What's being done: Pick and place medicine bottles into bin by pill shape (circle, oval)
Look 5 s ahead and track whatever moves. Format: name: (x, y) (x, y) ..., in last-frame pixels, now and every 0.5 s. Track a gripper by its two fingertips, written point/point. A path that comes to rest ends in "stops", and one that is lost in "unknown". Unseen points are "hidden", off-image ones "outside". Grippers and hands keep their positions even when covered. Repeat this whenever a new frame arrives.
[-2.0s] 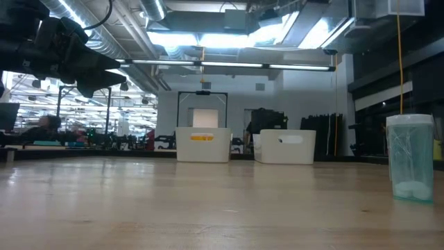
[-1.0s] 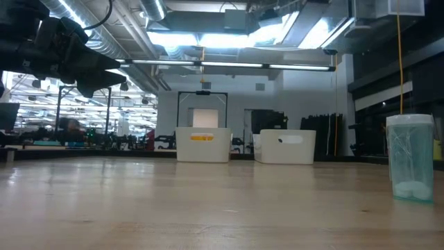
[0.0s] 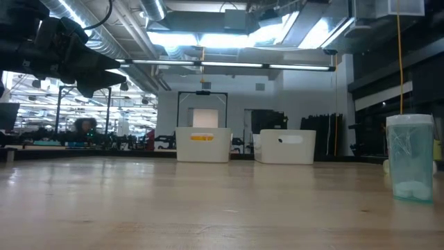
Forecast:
yellow pill bottle: (410, 167) (407, 167) (407, 167) (407, 167) (407, 167) (407, 167) (407, 167) (407, 167) (407, 167) (407, 156) (413, 138)
robot's right gripper: outside (399, 77)/(399, 77) (397, 90)/(392, 90) (373, 102)/(375, 95) (438, 138)/(419, 134) (442, 168)/(418, 161) outside/(429, 176) (440, 183)/(422, 177) (430, 183)/(419, 179) (439, 172)/(431, 170) outside/(434, 150)

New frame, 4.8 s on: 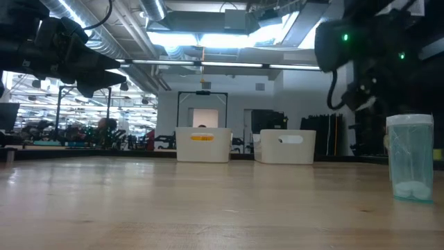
yellow pill bottle: (408, 142) (418, 134) (411, 131) (402, 128) (395, 129) (395, 129) (406, 146) (424, 174) (421, 173) stops
robot's right gripper: (443, 155)/(435, 155) outside outside/(443, 153) (439, 149)/(423, 152) (428, 150)/(413, 152) (428, 150)/(413, 152) (429, 150)/(412, 152) (432, 153)/(414, 155) outside/(428, 142) outside outside/(434, 180)

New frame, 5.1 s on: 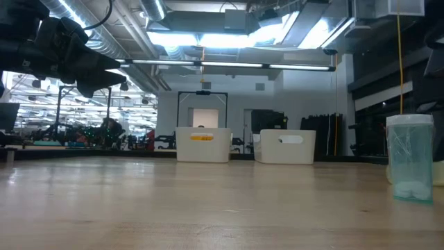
yellow pill bottle: (420, 173) (420, 173) (418, 158) hidden hidden hidden hidden hidden hidden hidden hidden
robot's right gripper: outside/(434, 180) outside/(438, 181) outside/(439, 167) outside outside outside outside outside outside outside outside

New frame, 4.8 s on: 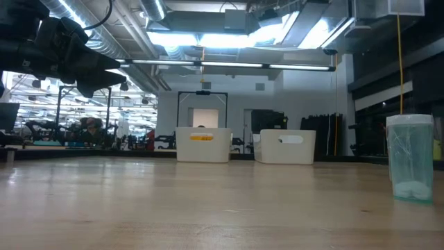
yellow pill bottle: hidden hidden hidden hidden hidden hidden hidden hidden hidden (438, 68) (310, 67)
robot's right gripper: outside outside outside outside outside outside outside outside outside outside (319, 68)/(317, 69)

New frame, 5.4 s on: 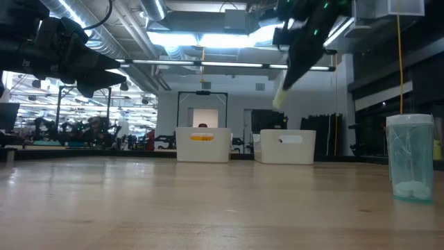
yellow pill bottle: (282, 89) (284, 128) hidden hidden hidden hidden hidden hidden hidden hidden hidden
robot's right gripper: (286, 87)/(286, 88) (285, 121)/(285, 121) (287, 137)/(288, 138) (288, 144)/(289, 144) (288, 144)/(289, 144) (287, 123)/(292, 125) (313, 82)/(315, 87) (437, 61)/(431, 71) outside outside outside

